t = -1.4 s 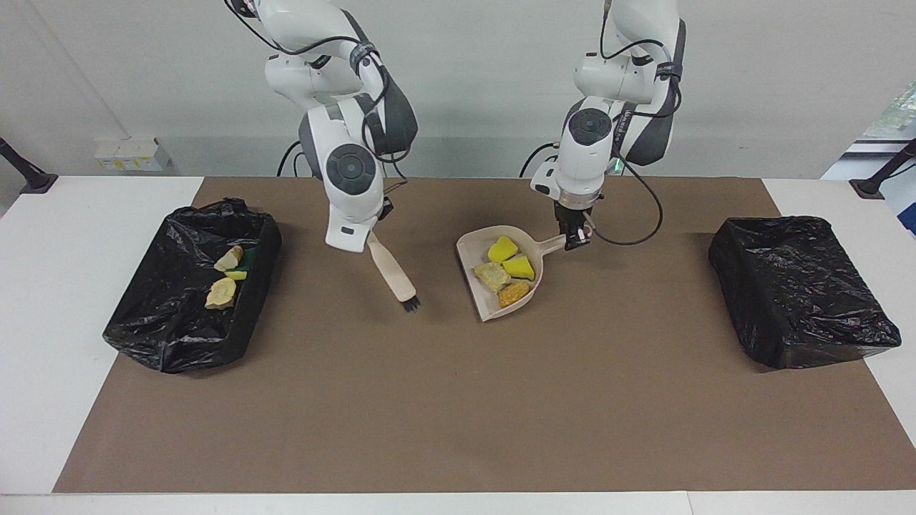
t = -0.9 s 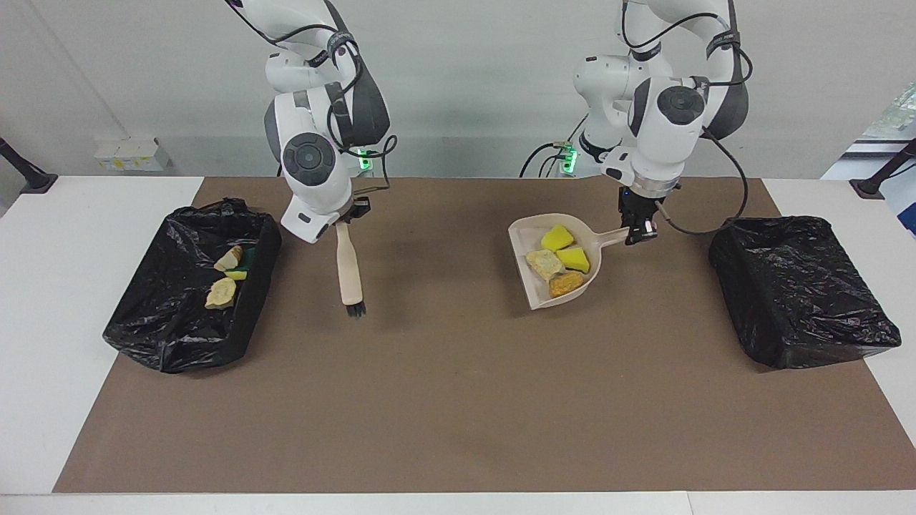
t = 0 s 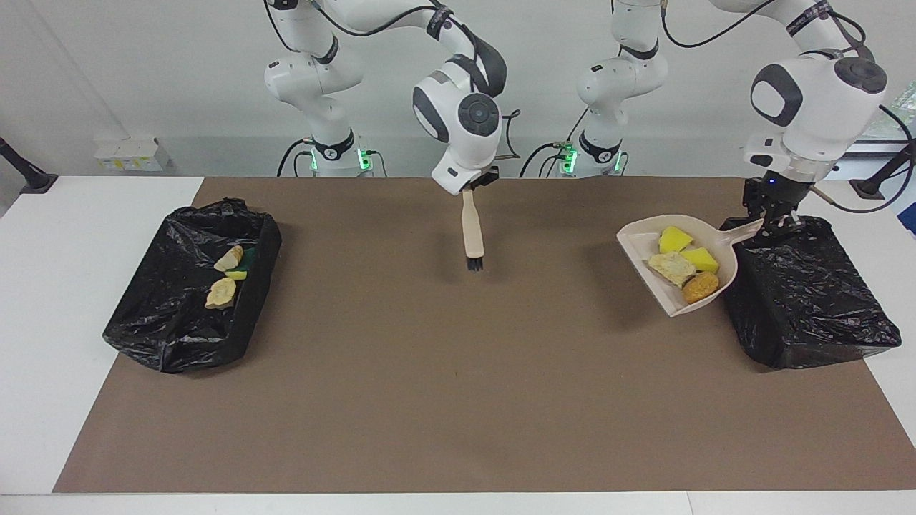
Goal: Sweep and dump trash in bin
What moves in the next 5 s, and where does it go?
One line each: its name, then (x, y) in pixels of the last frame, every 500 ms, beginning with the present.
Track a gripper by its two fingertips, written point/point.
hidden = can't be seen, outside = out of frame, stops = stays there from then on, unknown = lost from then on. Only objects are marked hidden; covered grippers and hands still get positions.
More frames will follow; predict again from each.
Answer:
beige dustpan: (680, 262) (767, 258) (841, 251) (854, 246) (859, 229) (846, 219) (750, 257) (645, 299) (571, 336) (531, 346) (510, 346)
beige brush with black bristles: (471, 226) (496, 223) (493, 220) stops
yellow sponge piece: (674, 239) (753, 235) (827, 228) (782, 236) (769, 238) (769, 237) hidden (769, 237) stops
yellow sponge piece: (700, 259) (787, 251) (860, 242) (807, 254) (787, 262) (783, 266) hidden (783, 266) stops
pale bread piece: (671, 267) (761, 263) (827, 259) (786, 277) (772, 283) (770, 283) hidden (770, 283) stops
golden brown nugget: (700, 286) (798, 279) (866, 274) (820, 302) (806, 309) stops
robot's left gripper: (752, 228)/(762, 238) (833, 211)/(846, 219) outside outside outside outside (840, 216)/(848, 229) (706, 252)/(715, 263) (608, 271)/(620, 278) (535, 275)/(549, 279) (503, 277)/(517, 279)
robot's right gripper: (463, 189)/(473, 189) (487, 192)/(496, 192) (481, 192)/(496, 192) (448, 205)/(485, 205) (377, 229)/(418, 226) (313, 248)/(358, 242) (203, 256)/(251, 257) (169, 212)/(221, 215) (165, 180)/(216, 186) (181, 183)/(233, 187) (194, 185)/(248, 185)

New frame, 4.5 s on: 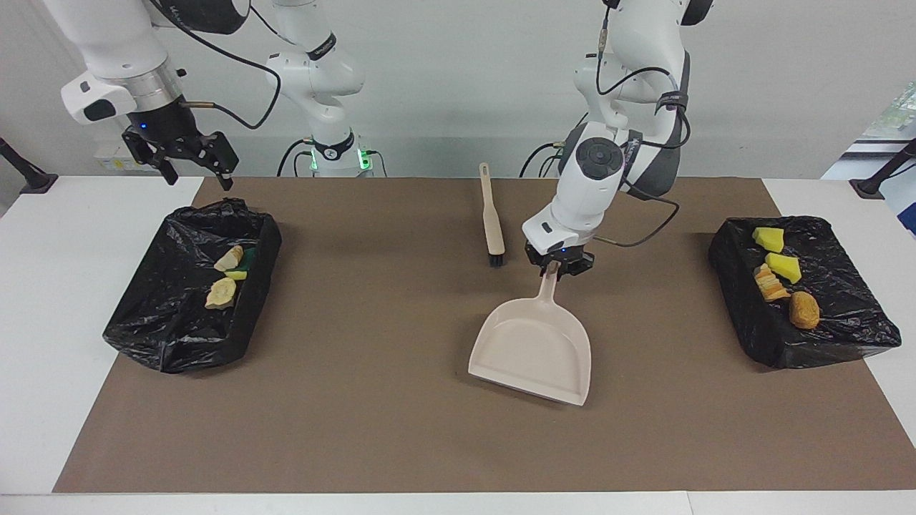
beige dustpan: (532, 346) (512, 346) (498, 343) stops
robot's left gripper: (541, 275)/(554, 278) (505, 278)/(518, 279) (490, 275)/(503, 277) (488, 275)/(516, 278) (556, 260)/(597, 259) (639, 218)/(680, 217) (688, 166)/(733, 168) (719, 156)/(769, 159) (721, 159)/(772, 163) (716, 156)/(768, 161) (724, 158)/(776, 159)
robot's right gripper: (177, 182)/(229, 187) (194, 185)/(248, 185) stops

